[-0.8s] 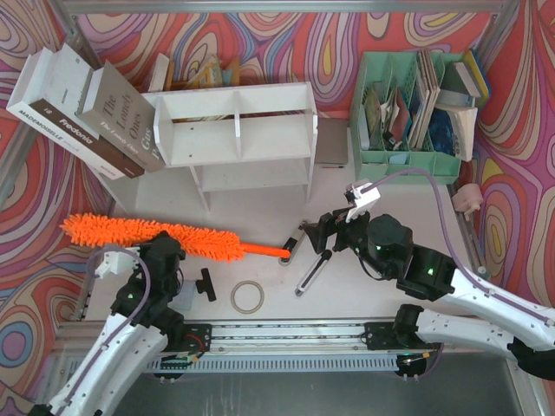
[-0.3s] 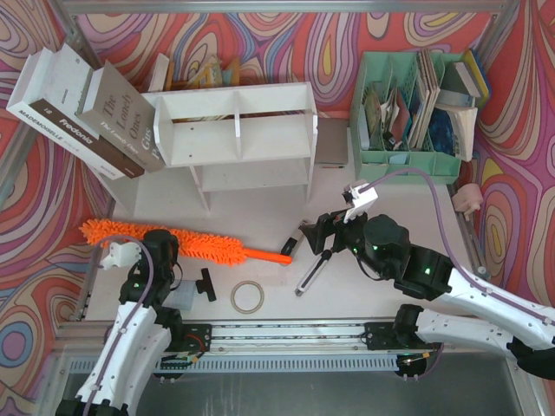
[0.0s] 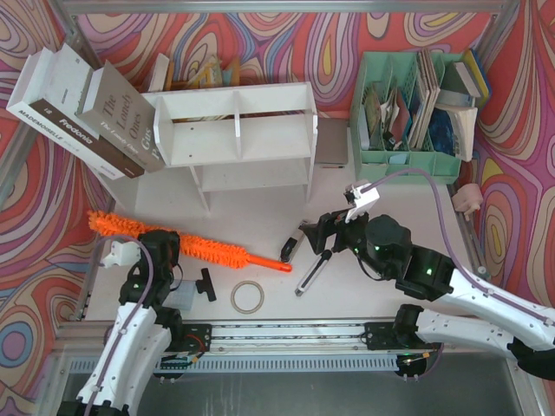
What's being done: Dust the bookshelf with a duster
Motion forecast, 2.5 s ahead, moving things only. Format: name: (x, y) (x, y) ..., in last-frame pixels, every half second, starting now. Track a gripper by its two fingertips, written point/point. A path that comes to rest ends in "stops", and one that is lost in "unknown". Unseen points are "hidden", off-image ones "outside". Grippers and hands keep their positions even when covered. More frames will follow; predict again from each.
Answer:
robot's left gripper: (172, 243)/(174, 232) (161, 244)/(170, 216) (149, 240)/(174, 221) (148, 229)/(176, 217) (154, 226)/(182, 217) (154, 216)/(181, 206)
robot's right gripper: (305, 225)/(328, 214) (312, 219)/(337, 210) (328, 206)/(363, 206) (362, 194)/(394, 202) (373, 201)/(402, 209) (362, 206)/(390, 207)

